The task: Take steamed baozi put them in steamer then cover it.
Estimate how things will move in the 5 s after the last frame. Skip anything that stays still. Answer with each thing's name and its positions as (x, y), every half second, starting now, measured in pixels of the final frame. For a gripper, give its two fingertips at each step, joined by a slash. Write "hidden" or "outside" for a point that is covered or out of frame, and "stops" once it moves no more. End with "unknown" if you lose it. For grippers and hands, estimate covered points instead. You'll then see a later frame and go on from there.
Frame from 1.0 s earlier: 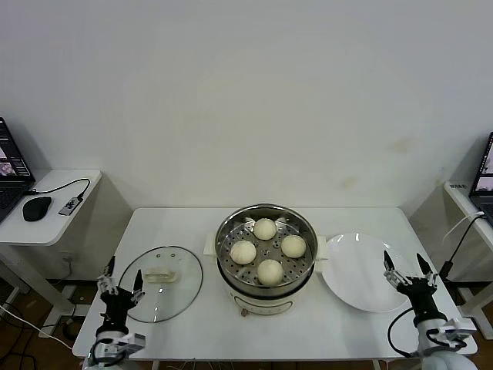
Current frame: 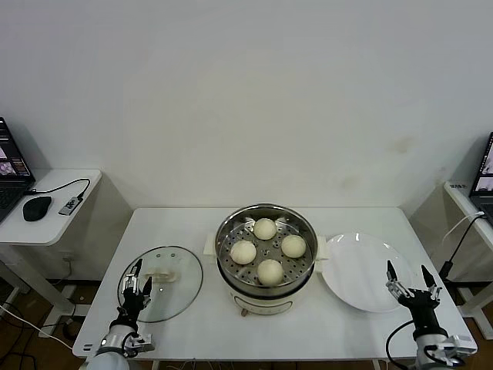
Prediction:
glass lid with cream handle: (160, 284) (160, 284) (160, 284) (158, 283) (152, 280) (140, 269) (134, 257) (160, 242) (209, 232) (253, 233) (271, 240)
robot's left gripper: (141, 259)/(152, 277) (141, 253)/(151, 272) (148, 246)/(157, 265) (146, 248)/(153, 263) (146, 255)/(148, 259) (138, 255)/(139, 257) (108, 230)/(110, 232) (132, 213)/(133, 215) (191, 199)/(192, 201) (242, 198)/(243, 200) (261, 206)/(262, 208)
robot's right gripper: (421, 265)/(390, 260) (425, 267)/(393, 261) (429, 269)/(397, 262) (430, 272)/(398, 265) (432, 273)/(399, 267) (430, 267)/(398, 261) (434, 266)/(401, 259) (427, 273)/(393, 266) (428, 277)/(395, 271) stops

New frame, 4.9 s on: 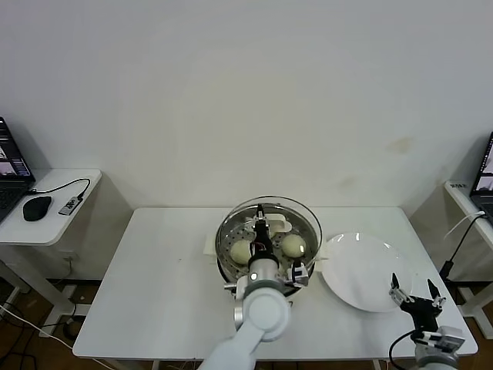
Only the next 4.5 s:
robot's left gripper: (260, 203)/(261, 206) (262, 211)/(263, 213) (259, 212)/(260, 214) (258, 213)/(258, 216) (260, 213)/(262, 222) (260, 211)/(267, 235) (241, 212)/(255, 237) (184, 215)/(215, 233) (144, 268)/(178, 276) (139, 291)/(173, 296)
robot's right gripper: (428, 280)/(395, 273) (427, 278)/(394, 271) (427, 278)/(393, 271) (426, 279)/(392, 272) (425, 278)/(392, 271) (426, 279)/(393, 272) (424, 276)/(391, 270) (402, 274)/(371, 271) (402, 289)/(369, 287) (397, 299)/(365, 298)

